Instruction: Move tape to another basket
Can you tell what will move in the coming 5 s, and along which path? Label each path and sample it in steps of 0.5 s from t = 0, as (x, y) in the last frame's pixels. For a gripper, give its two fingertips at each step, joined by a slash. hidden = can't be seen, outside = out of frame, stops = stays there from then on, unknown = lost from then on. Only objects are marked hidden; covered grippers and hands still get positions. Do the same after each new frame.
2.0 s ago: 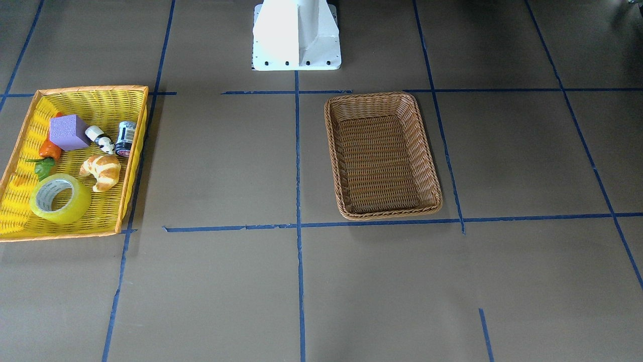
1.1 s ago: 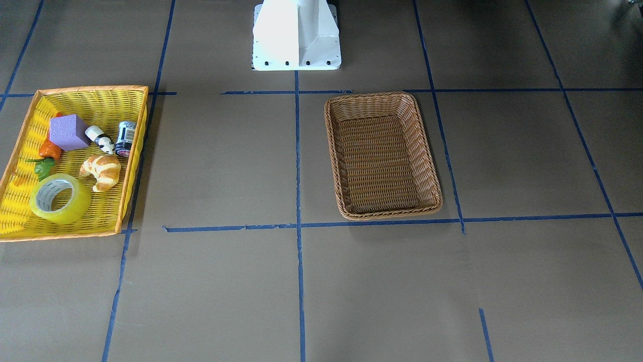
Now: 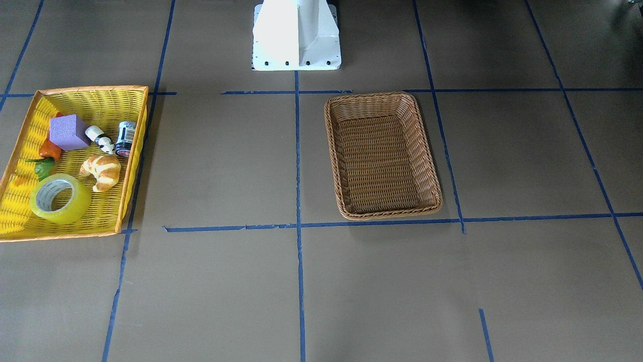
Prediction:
yellow tape roll: (60, 198) (60, 198) (60, 198) (60, 198) (60, 198) (47, 202) (35, 205) (60, 194) (97, 179) (152, 154) (223, 118)
robot's left gripper: outside outside outside outside outside outside outside outside (625, 143)/(591, 134) (518, 141)/(491, 133) (444, 122)/(423, 112)
robot's right gripper: outside (30, 179)/outside (59, 193)/(19, 194) (63, 200)/(25, 200) (63, 202)/(29, 202) (51, 203)/(43, 203) (25, 208)/(17, 208) (34, 205)/(27, 206) (72, 190)/(65, 191) (148, 163)/(143, 164) (221, 127)/(218, 129)

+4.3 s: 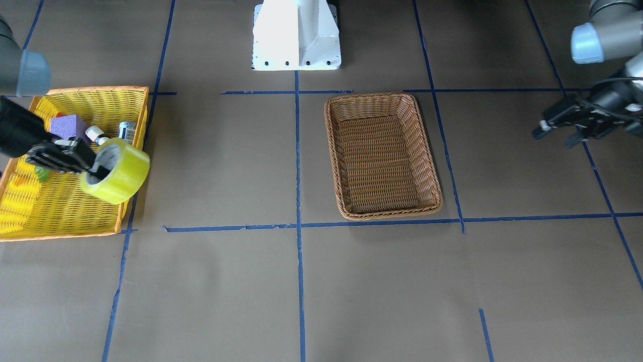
yellow tape roll: (116, 171) (190, 136) (239, 97) (269, 54) (286, 36) (300, 23) (309, 22) (315, 21) (315, 22) (318, 21) (336, 45)
robot's left gripper: (566, 145)/(537, 137) (480, 133)/(456, 124) (408, 105)/(392, 92) (359, 67)/(353, 49) (337, 49)/(335, 27) (320, 36)/(317, 14) (311, 25)/(308, 2) (306, 15)/outside (298, 7)/(298, 4) (300, 1)/(300, 1) (323, 27)/(323, 27)
robot's right gripper: (108, 177)/(102, 178) (191, 147)/(186, 149) (241, 104)/(238, 107) (269, 66)/(267, 70) (288, 43)/(287, 48) (301, 32)/(299, 38) (310, 29)/(308, 34) (315, 26)/(313, 31) (316, 21)/(312, 32) (312, 12)/(304, 38) (305, 26)/(296, 51)

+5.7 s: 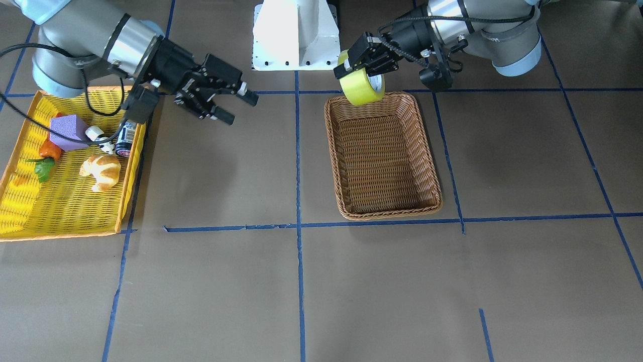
yellow tape roll: (361, 79) (372, 106) (383, 133) (385, 145) (384, 151) stops
robot's left gripper: (338, 78)/(338, 77) (354, 113)/(354, 113) (363, 139)/(362, 138) (369, 146)/(368, 146) (384, 150)/(366, 149) (437, 151)/(399, 147) (537, 151)/(495, 146) outside/(603, 149) outside outside outside
robot's right gripper: (255, 103)/(233, 122) (196, 163)/(163, 176) (122, 191)/(79, 202) (49, 193)/(0, 205) outside outside outside outside stops

